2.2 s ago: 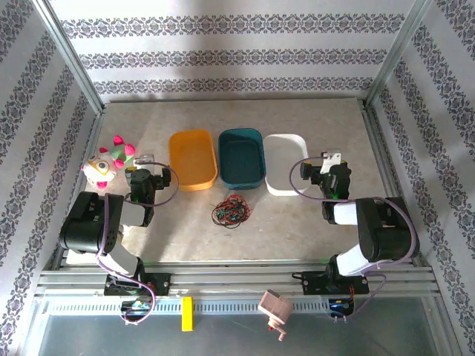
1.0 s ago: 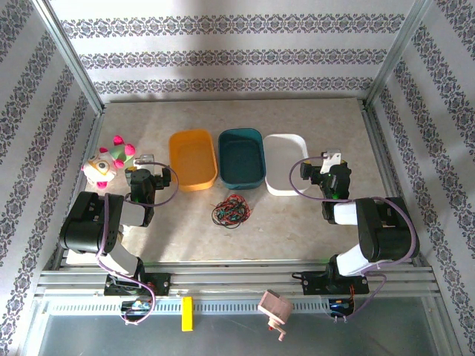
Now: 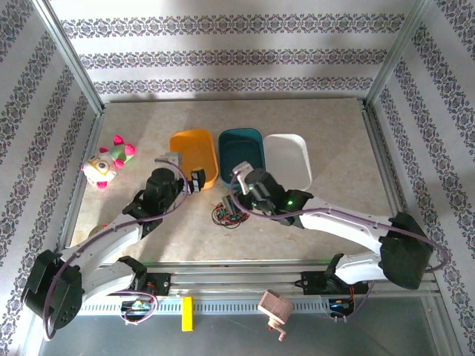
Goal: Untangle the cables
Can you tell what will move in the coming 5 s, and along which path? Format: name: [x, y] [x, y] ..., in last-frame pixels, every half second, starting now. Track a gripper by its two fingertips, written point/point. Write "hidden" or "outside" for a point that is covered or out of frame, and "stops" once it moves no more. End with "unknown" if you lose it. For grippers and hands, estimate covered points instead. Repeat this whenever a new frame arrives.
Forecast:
tangled cable bundle: [231, 211] [231, 211] [231, 212] [233, 209] [238, 202] [240, 200] [240, 201] [237, 201] stops
black cable: [229, 213] [229, 213] [230, 213] [234, 208] [249, 194] [276, 175] [294, 162] [318, 130] [307, 144] [286, 169] [282, 173]
black cable: [230, 214] [230, 214] [230, 214] [232, 211] [237, 204] [239, 202] [239, 202] stops
black cable: [229, 215] [229, 215] [229, 216] [232, 213] [236, 206] [239, 204] [238, 205] [235, 205] stops
red cable: [233, 208] [233, 208] [233, 209] [235, 207] [240, 200] [242, 199] [241, 199] [239, 199] stops
robot's left gripper: [173, 168]/[199, 169] [196, 198]/[218, 204] [205, 206]/[226, 217] [213, 205]/[230, 214] [227, 204]/[230, 206] [229, 205]/[229, 205] [228, 205]/[229, 205] [223, 205]/[223, 205] stops
robot's right gripper: [227, 195]/[246, 184] [229, 201]/[246, 192] [239, 204]/[246, 201] [242, 195]/[242, 195] [256, 172]/[256, 172] [295, 153]/[296, 153] [320, 142]/[321, 142] [348, 112]/[348, 113] [321, 117]/[321, 117] [298, 151]/[299, 152] [295, 161]/[310, 169]

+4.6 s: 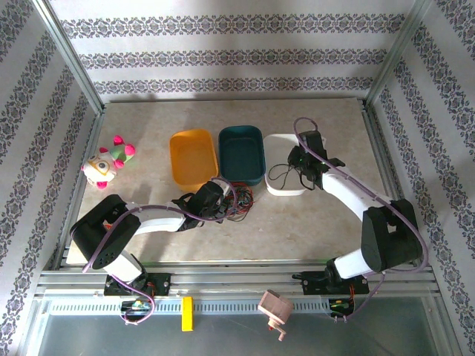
black cable: [235, 205] [234, 205] [233, 205] [234, 205] [234, 205] [235, 205] [235, 204] [235, 204] [239, 202] stops
robot's left gripper: [223, 205]/[224, 205] [222, 205]/[222, 205] [222, 205]/[222, 205] [223, 205]/[223, 205] [223, 205]/[223, 205] [223, 205]/[223, 205] [223, 205]/[223, 205] [223, 205]/[224, 205] [225, 205]/[225, 205] [234, 197]/[234, 197] [227, 204]/[231, 206]
robot's right gripper: [295, 155]/[301, 158] [297, 161]/[312, 169] [282, 157]/[298, 160] [239, 195]/[248, 194] [237, 202]/[245, 201] [235, 197]/[242, 196] [235, 189]/[242, 188] [236, 192]/[240, 192] [247, 189]/[248, 189] [267, 179]/[267, 179] [271, 162]/[274, 162]

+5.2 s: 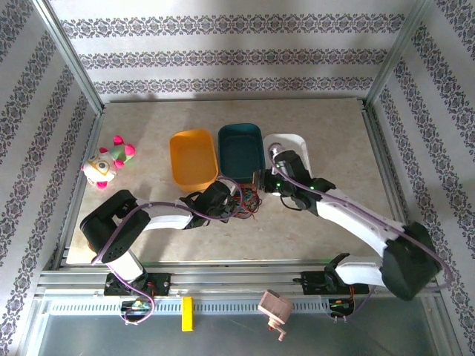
black cable: [244, 200] [241, 202] [241, 201] [245, 196] [256, 184] [276, 165] [295, 146] [290, 154] [282, 170] stops
robot's left gripper: [226, 204]/[231, 207] [224, 206]/[228, 208] [214, 193]/[234, 203] [223, 193]/[239, 200] [224, 195]/[237, 201] [223, 198]/[235, 204] [222, 199]/[235, 205] [222, 199]/[235, 205] stops
robot's right gripper: [256, 177]/[265, 177] [253, 198]/[256, 199] [252, 197]/[253, 197] [250, 191]/[251, 191] [262, 172]/[263, 172] [301, 135]/[301, 135] [330, 121]/[331, 121] [313, 137]/[313, 138] [291, 169]/[291, 169] [286, 161]/[293, 163] [284, 159]/[295, 161]

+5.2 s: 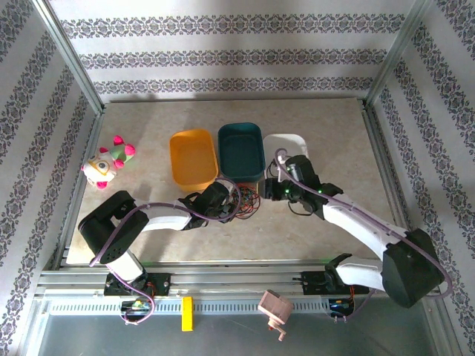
tangled cable bundle: [243, 200] [243, 200] [243, 200] [244, 201] [245, 201] [244, 201] [241, 200] [235, 199] stops
black cable: [243, 202] [243, 202] [247, 201] [255, 197] [263, 194] [266, 188] [276, 180] [298, 170] [324, 154] [349, 139] [326, 132]
red cable: [244, 199] [244, 199] [250, 195] [259, 189] [269, 183] [268, 183] [266, 181] [262, 177] stops
robot's left gripper: [219, 202]/[232, 208] [220, 202]/[233, 208] [220, 202]/[233, 208] [220, 201]/[233, 208] [222, 201]/[226, 203] [224, 201]/[225, 202] [222, 201]/[223, 201] [209, 201]/[210, 201] [205, 201]/[206, 201] stops
robot's right gripper: [259, 186]/[268, 186] [255, 195]/[263, 196] [257, 194]/[258, 195] [291, 166]/[292, 166] [309, 162]/[309, 163] [278, 176]/[279, 176] [337, 145]/[337, 145] [374, 138]/[374, 138] [399, 127]/[400, 128] [396, 69]/[396, 69] [387, 41]/[387, 41]

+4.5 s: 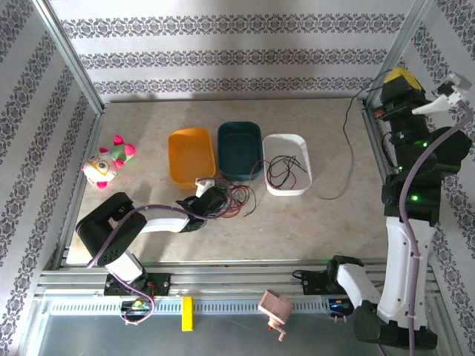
black cable: [349, 139] [326, 132] [304, 126] [290, 156] [286, 169] stops
red cable: [261, 177] [261, 177] [261, 177] [261, 177] [261, 177] [261, 177] [261, 177] [261, 177] [261, 177] [261, 177] [259, 167]
robot's right gripper: [396, 70]/[397, 70] [387, 41]/[387, 41] [340, 61]/[340, 61] [311, 124]/[311, 124] [297, 157]/[298, 157] [294, 165]/[302, 168] [279, 150]/[290, 153] [247, 166]/[256, 168] [248, 165]/[257, 168] [251, 164]/[252, 165] [261, 151]/[261, 151]

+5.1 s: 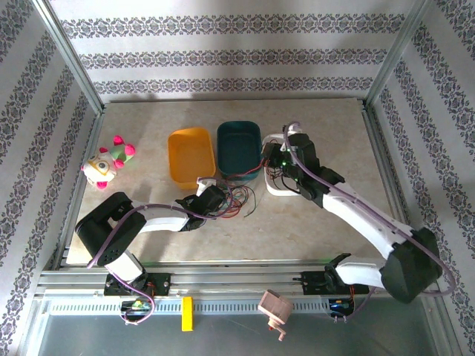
red cable: [259, 164] [287, 145] [276, 133] [256, 141] [241, 149] stops
robot's right gripper: [265, 147]/[266, 147] [298, 128]/[299, 128] [288, 113]/[288, 113] [236, 123]/[236, 123] [239, 141]/[240, 141] [252, 140]/[264, 140] [232, 194]/[241, 190] [233, 197]/[245, 193] [241, 199]/[253, 196] [252, 202]/[263, 201] [250, 208]/[258, 206]

